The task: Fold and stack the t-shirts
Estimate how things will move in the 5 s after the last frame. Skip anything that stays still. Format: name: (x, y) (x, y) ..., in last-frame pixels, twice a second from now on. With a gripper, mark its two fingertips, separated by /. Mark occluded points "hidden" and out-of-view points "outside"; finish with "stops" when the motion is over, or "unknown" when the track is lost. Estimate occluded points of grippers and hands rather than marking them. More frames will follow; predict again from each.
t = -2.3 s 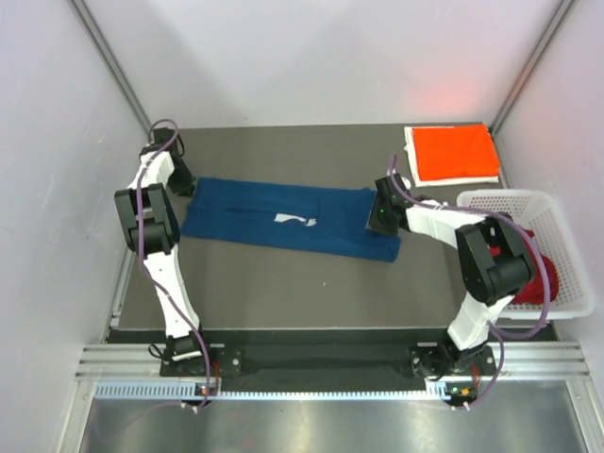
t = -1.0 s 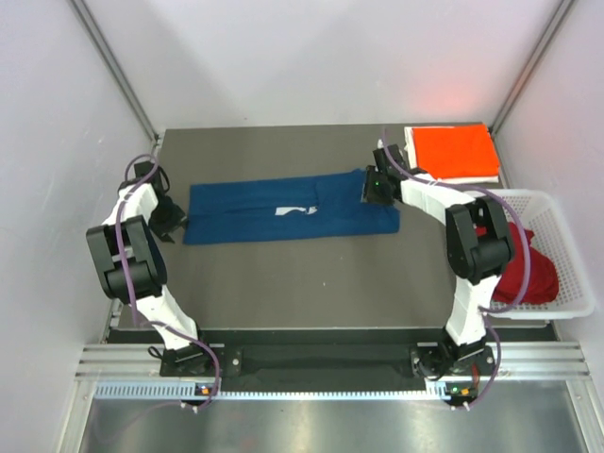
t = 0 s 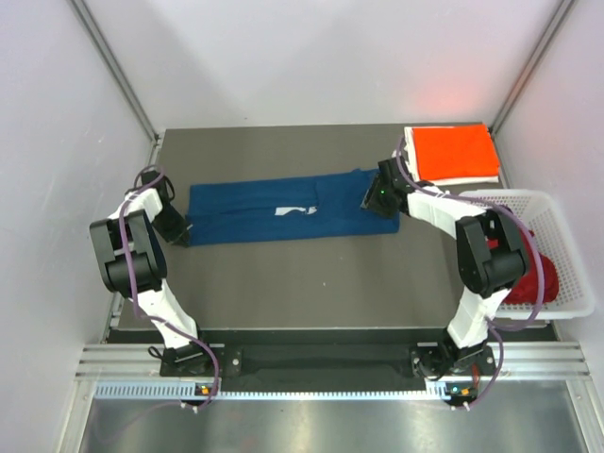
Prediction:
robot's left gripper: (186, 246)/(186, 246) (184, 261)/(184, 261) (168, 241)/(179, 234) (178, 227)/(191, 220) (189, 222)/(189, 222) (189, 234)/(190, 233) (174, 226)/(184, 219) (180, 229)/(185, 225) (185, 228)/(185, 228) (197, 239)/(197, 239) (215, 267)/(221, 259)
robot's right gripper: (363, 207)/(373, 212) (374, 222)/(386, 226) (373, 207)/(387, 219) (363, 199)/(374, 217) (360, 190)/(371, 206) (362, 174)/(377, 185) (364, 168)/(381, 178) (365, 194)/(379, 209) (378, 206)/(387, 214) (388, 190)/(388, 190) (383, 166)/(383, 166)

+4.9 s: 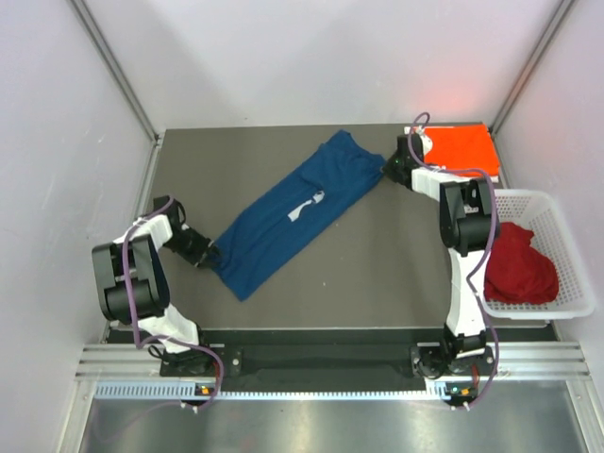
blue t-shirt: (295, 214) (295, 213) (296, 213) (301, 213) (306, 214) stops
robot's left gripper: (218, 264)/(223, 258) (184, 243)/(195, 233) (201, 254)/(207, 250) (213, 256)/(213, 256) (236, 278)/(236, 278) (225, 266)/(235, 258) (236, 267)/(246, 261) (235, 273)/(242, 269) (235, 274)/(243, 269) (230, 273)/(240, 268) (223, 265)/(234, 260)
robot's right gripper: (384, 171)/(384, 171) (376, 164)/(384, 171) (376, 172)/(382, 179) (375, 166)/(375, 166) (370, 154)/(370, 154) (371, 159)/(382, 168) (344, 208)/(357, 216) (319, 277)/(333, 282) (301, 303)/(315, 310) (305, 305)/(310, 307) (306, 302)/(307, 303)

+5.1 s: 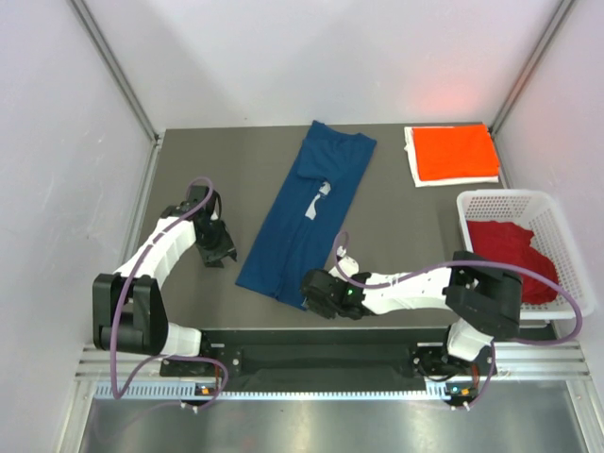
blue t-shirt: (309, 214) (309, 214) (313, 216) (323, 224) (326, 227) (327, 228) (328, 228) (329, 228) (329, 226) (329, 217) (329, 206)
robot's left gripper: (224, 265)/(235, 260) (226, 266)/(237, 260) (245, 277)/(256, 272) (262, 309)/(273, 305) (270, 314)/(281, 309) (275, 313)/(285, 308) (283, 310)/(283, 310) (289, 318)/(289, 318) (297, 306)/(297, 306) (297, 267)/(297, 267) (294, 220)/(294, 220)
robot's right gripper: (304, 302)/(310, 305) (305, 306)/(306, 306) (323, 307)/(323, 307) (354, 315)/(354, 315) (362, 317)/(362, 317) (361, 317)/(361, 317) (363, 317)/(363, 317) (370, 322)/(370, 322) (367, 310)/(367, 310) (376, 278)/(376, 278) (375, 227)/(375, 227)

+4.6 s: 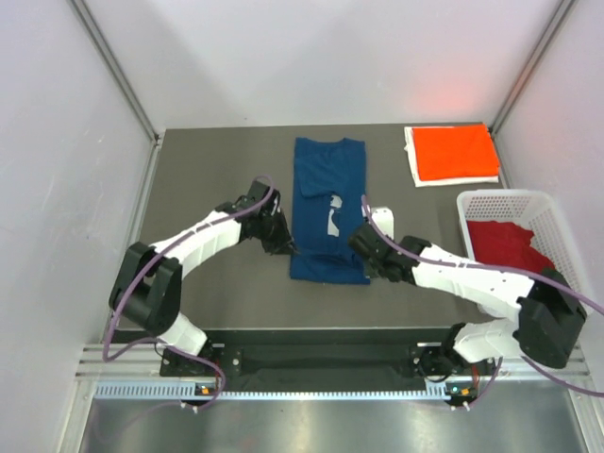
blue t-shirt: (329, 212) (329, 204) (329, 196) stops
robot's left gripper: (297, 252)/(297, 252) (292, 209)/(292, 209) (291, 194)/(291, 194) (293, 193)/(293, 193) (290, 186)/(294, 182) (281, 190)/(287, 186) (291, 205)/(297, 202) (294, 207)/(300, 204) (296, 207)/(302, 203) (297, 207)/(301, 205) (303, 204)/(303, 204)
robot's right gripper: (375, 264)/(375, 264) (375, 215)/(375, 215) (364, 197)/(364, 197) (367, 195)/(367, 195) (364, 194)/(372, 192) (347, 178)/(362, 174) (341, 195)/(353, 194) (332, 194)/(342, 194) (326, 191)/(333, 189) (349, 177)/(359, 176) (360, 198)/(360, 198)

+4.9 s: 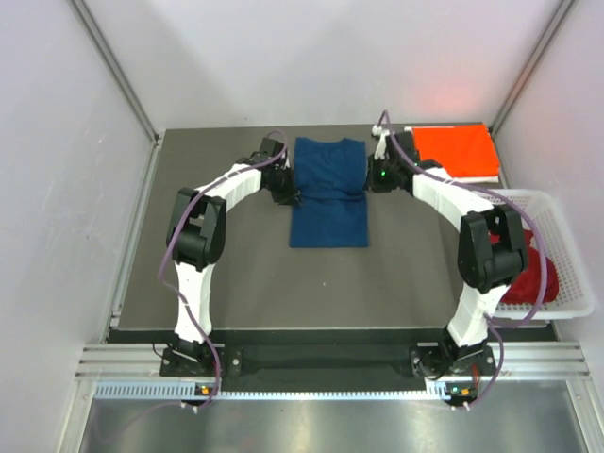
robot's left gripper: (302, 204)/(302, 204) (305, 199)/(305, 199) (301, 178)/(301, 178) (288, 184)/(290, 183) (283, 183)/(287, 181) (290, 186)/(295, 184) (295, 187)/(295, 187) (293, 183)/(293, 183) (286, 184)/(290, 182) (278, 222)/(285, 218) (284, 243)/(291, 238)
robot's right gripper: (363, 189)/(363, 189) (353, 203)/(353, 203) (359, 184)/(359, 184) (357, 186)/(360, 186) (360, 185)/(365, 184) (356, 188)/(360, 188) (360, 186)/(360, 186) (362, 184)/(362, 184) (365, 185)/(371, 186) (369, 207)/(382, 210) (362, 241)/(376, 245)

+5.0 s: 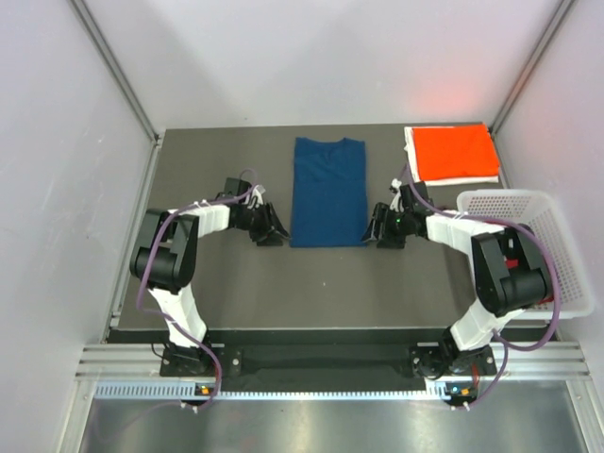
blue t-shirt: (329, 194) (329, 194) (331, 203) (334, 221) (336, 234) (336, 223) (336, 213) (334, 204) (333, 198) stops
robot's left gripper: (284, 243)/(291, 238) (290, 245)/(296, 240) (294, 247)/(294, 247) (288, 282)/(288, 282) (289, 282)/(289, 282) (290, 244)/(290, 244) (295, 199)/(295, 199) (293, 166)/(293, 166) (299, 159)/(299, 159) (292, 160)/(297, 155) (294, 176)/(300, 172)
robot's right gripper: (362, 241)/(376, 245) (363, 244)/(367, 245) (364, 248)/(364, 248) (376, 289)/(376, 289) (383, 288)/(383, 288) (385, 262)/(385, 262) (384, 222)/(384, 222) (376, 183)/(376, 183) (374, 181)/(374, 181) (368, 172)/(382, 174) (358, 199)/(374, 203)

